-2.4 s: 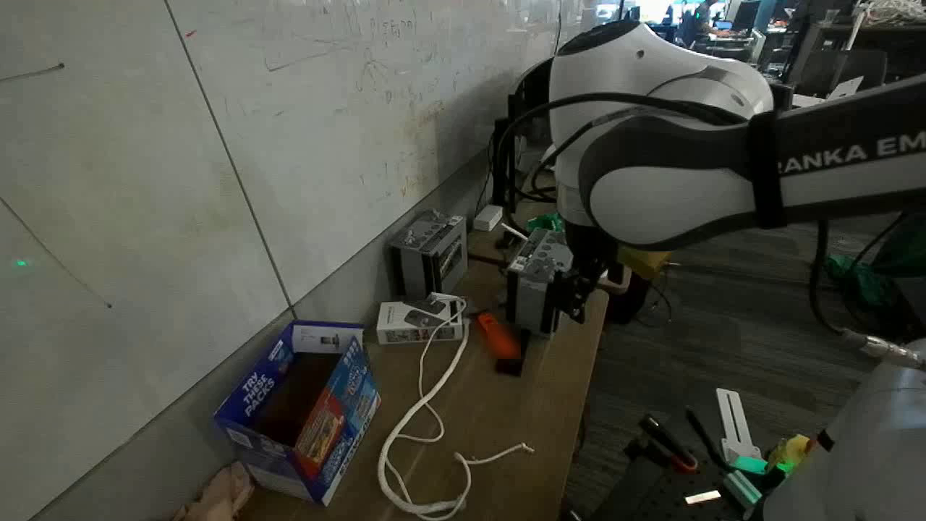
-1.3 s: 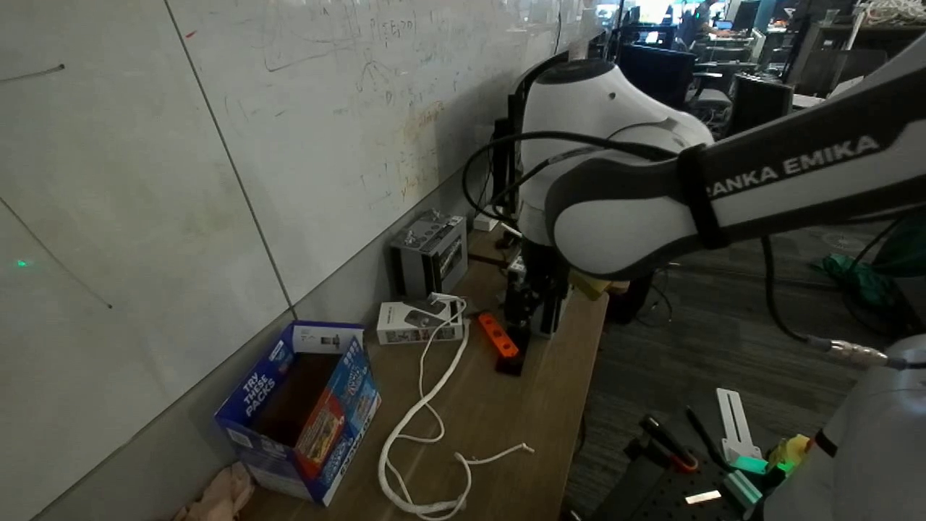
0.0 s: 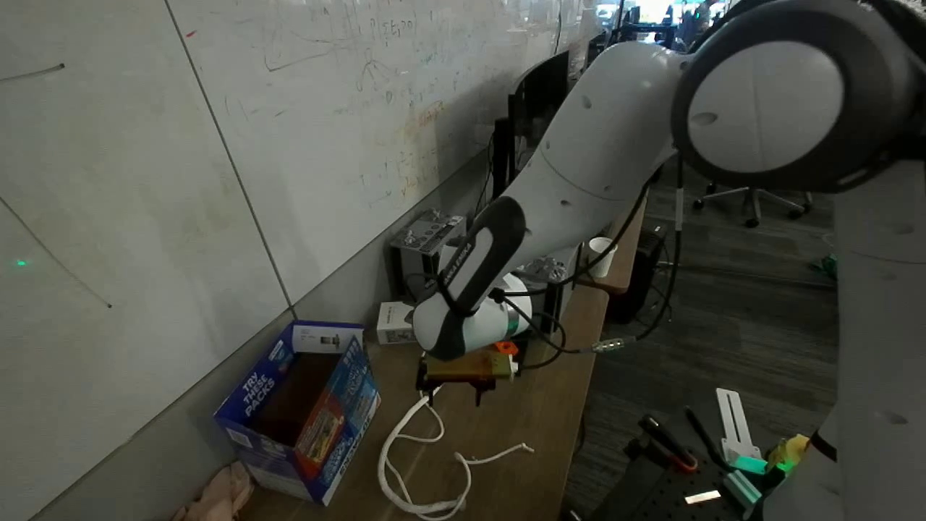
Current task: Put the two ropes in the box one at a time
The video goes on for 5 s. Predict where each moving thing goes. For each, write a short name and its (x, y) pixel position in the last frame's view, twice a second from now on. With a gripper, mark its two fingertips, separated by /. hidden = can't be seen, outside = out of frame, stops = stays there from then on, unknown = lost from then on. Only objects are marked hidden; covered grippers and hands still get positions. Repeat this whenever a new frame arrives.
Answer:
gripper: (476, 401)/(434, 402) (471, 439)/(429, 440) (467, 445)/(426, 447) (469, 429)/(429, 431) (471, 426)/(432, 428) (476, 423)/(438, 424) (474, 424)/(436, 425) (472, 425)/(434, 427) (461, 425)/(436, 426) (447, 426)/(444, 427) (436, 417)/(433, 417)

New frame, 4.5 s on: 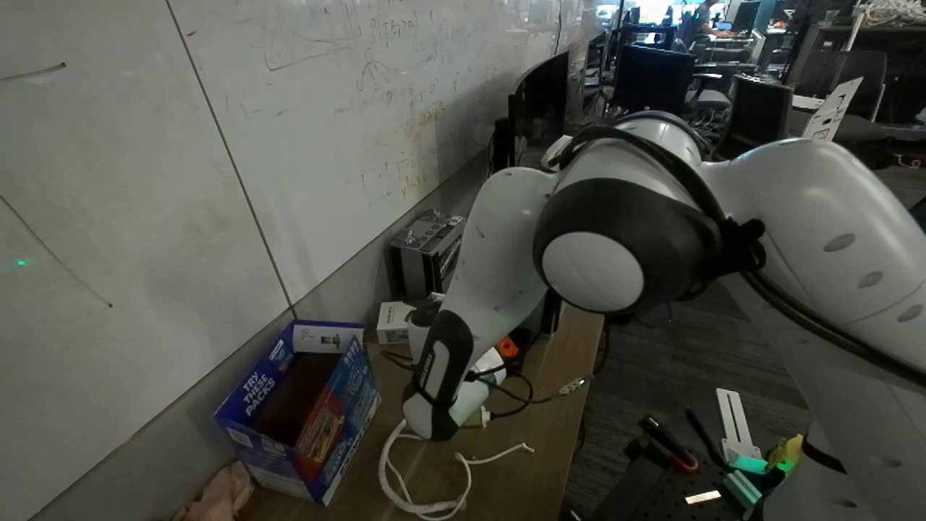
thin white rope: (438, 426) (435, 423) (427, 411) (387, 381) (287, 307) (269, 289) (263, 280) (258, 275) (234, 302) (221, 326) (250, 320)
gripper: (447, 427)/(444, 427) (435, 414)/(432, 415) (390, 366)/(386, 366) (320, 271)/(315, 270) (245, 144)/(238, 139) (215, 56)/(207, 48) (199, 73)/(191, 66) (173, 73)/(165, 66) (114, 40)/(103, 32) (79, 20)/(67, 11) (112, 56)/(102, 50)

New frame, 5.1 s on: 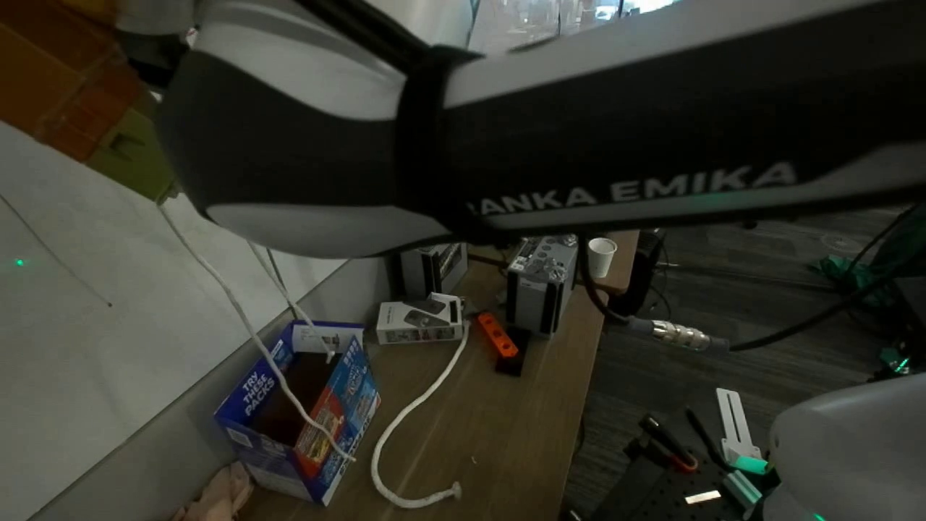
thin white rope: (260, 316) (256, 333) (273, 368) (294, 403) (310, 416) (304, 410) (293, 409) (283, 415) (289, 421) (315, 435) (315, 436)
gripper: (112, 63)/(103, 56) (119, 87)/(110, 82) (186, 173)/(180, 169) (258, 290)/(252, 288) (305, 329)/(300, 328) (286, 324)/(281, 324) (254, 332)/(249, 331) (225, 353)/(221, 352) (242, 357)/(228, 356) (303, 318)/(258, 315) (386, 296)/(336, 286)

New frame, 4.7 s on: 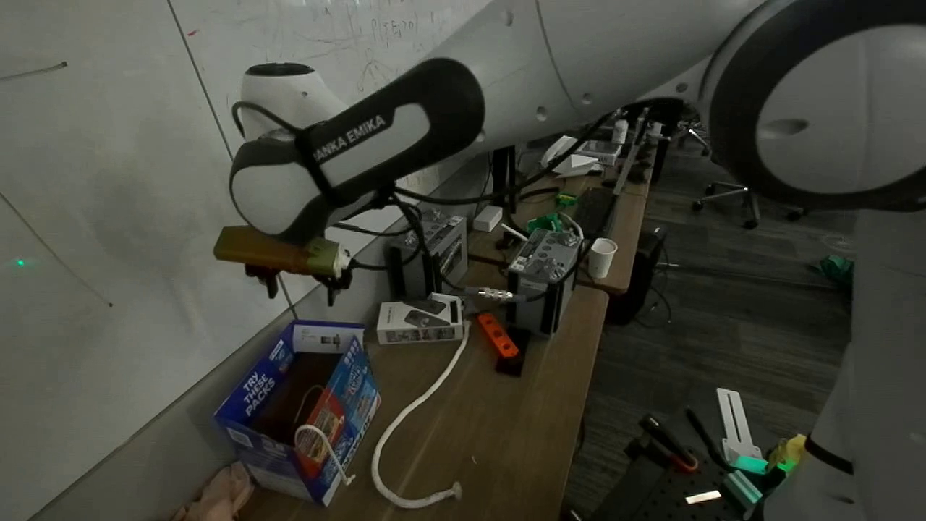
gripper: (329, 301)/(276, 294) (412, 307)/(363, 297) (442, 343)/(397, 332) (443, 375)/(403, 363) (443, 402)/(405, 391) (435, 415)/(399, 405) (440, 398)/(407, 386) (446, 393)/(415, 381) (450, 395)/(420, 383) (449, 396)/(422, 386) (439, 393)/(429, 389)

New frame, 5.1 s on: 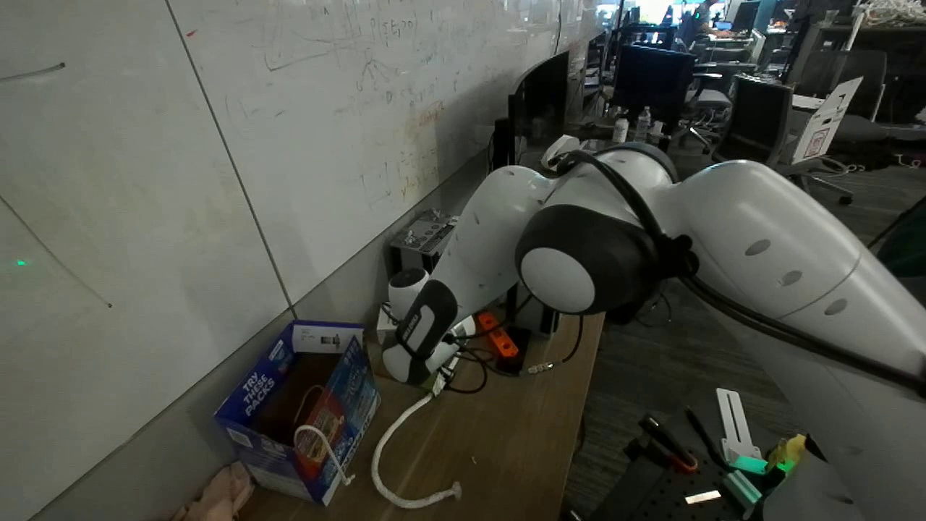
thick white rope: (414, 417) (408, 423) (389, 395) (335, 330) (262, 272) (248, 271) (244, 279) (240, 289) (237, 313) (242, 359) (257, 400)
gripper: (438, 393)/(431, 390) (429, 384)/(425, 384) (396, 347)/(391, 346) (345, 275)/(339, 272) (285, 186)/(277, 181) (254, 160)/(245, 153) (253, 179)/(245, 173) (245, 209)/(238, 204) (242, 239)/(235, 235) (233, 311)/(225, 308) (242, 383)/(233, 383)

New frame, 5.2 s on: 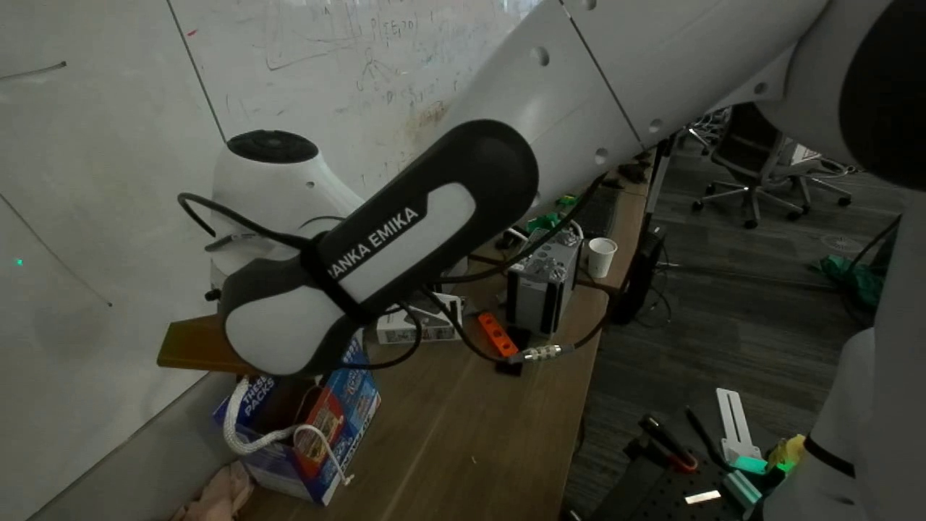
thick white rope: (263, 399) (285, 387) (292, 418) hidden hidden hidden hidden hidden hidden hidden hidden
gripper: (252, 377)/(243, 376) (286, 345)/(279, 345) (320, 368)/(288, 367) (356, 417)/(294, 433) (413, 447)/(362, 486) (397, 417)/(360, 461) (377, 421)/(345, 463) (364, 429)/(337, 473) (356, 428)/(331, 471) stops

